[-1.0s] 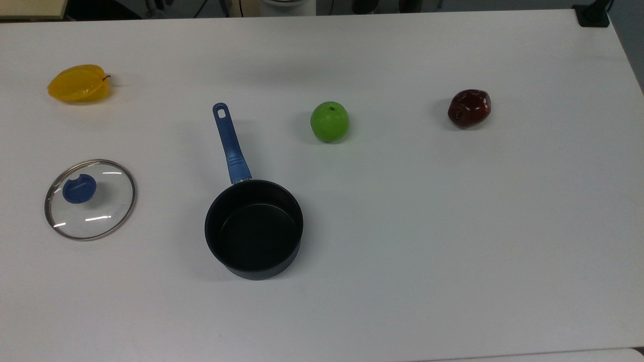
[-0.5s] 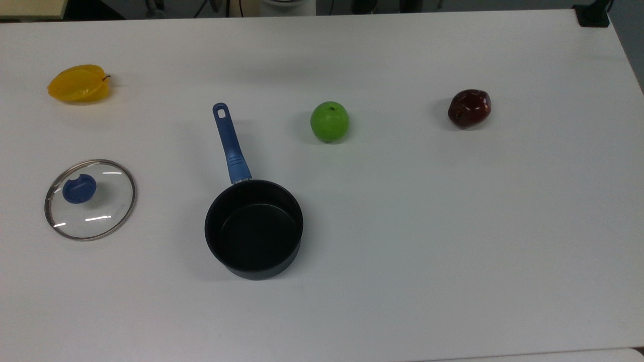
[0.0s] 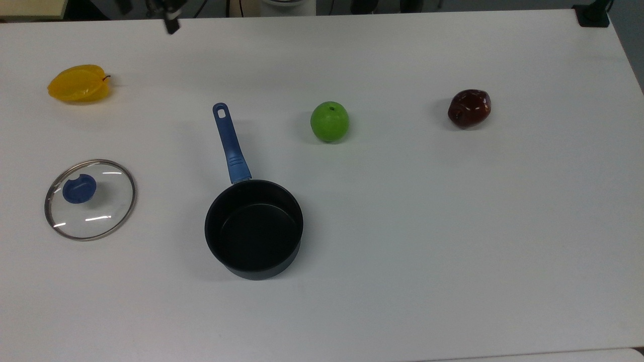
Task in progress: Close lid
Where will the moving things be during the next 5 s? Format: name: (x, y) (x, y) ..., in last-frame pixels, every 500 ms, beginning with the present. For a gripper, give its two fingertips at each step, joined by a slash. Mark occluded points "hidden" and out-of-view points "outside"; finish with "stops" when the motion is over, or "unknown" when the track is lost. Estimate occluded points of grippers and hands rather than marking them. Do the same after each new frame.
glass lid with blue knob: (91, 199) (91, 199) (91, 199) (91, 199) (91, 200) (90, 206) (77, 206) (95, 196) (157, 189) (208, 214) (231, 226)
gripper: (126, 13)/(170, 31) (37, 76)/(59, 105) (43, 149)/(62, 179) (54, 169)/(75, 198) (68, 179)/(87, 208) (79, 193)/(92, 211) (60, 193)/(73, 211) (78, 181)/(94, 201) (143, 176)/(163, 196) (195, 198)/(218, 218) (216, 212)/(239, 231)

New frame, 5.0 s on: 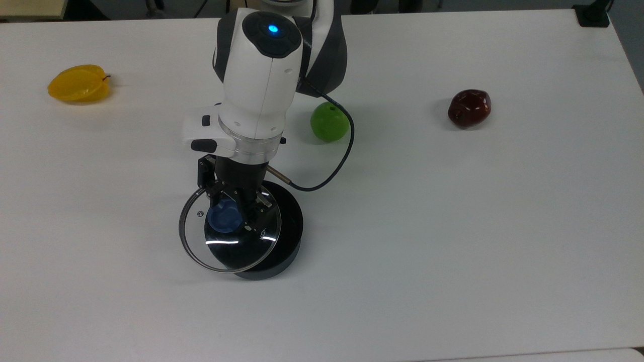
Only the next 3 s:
glass lid with blue knob: (230, 226) (241, 227) (255, 227) stops
gripper: (216, 212)/(239, 231) (225, 212)/(249, 232) (244, 212)/(267, 232) (247, 212)/(270, 232) (235, 201)/(269, 235) (220, 185)/(254, 219) (178, 97)/(222, 119)

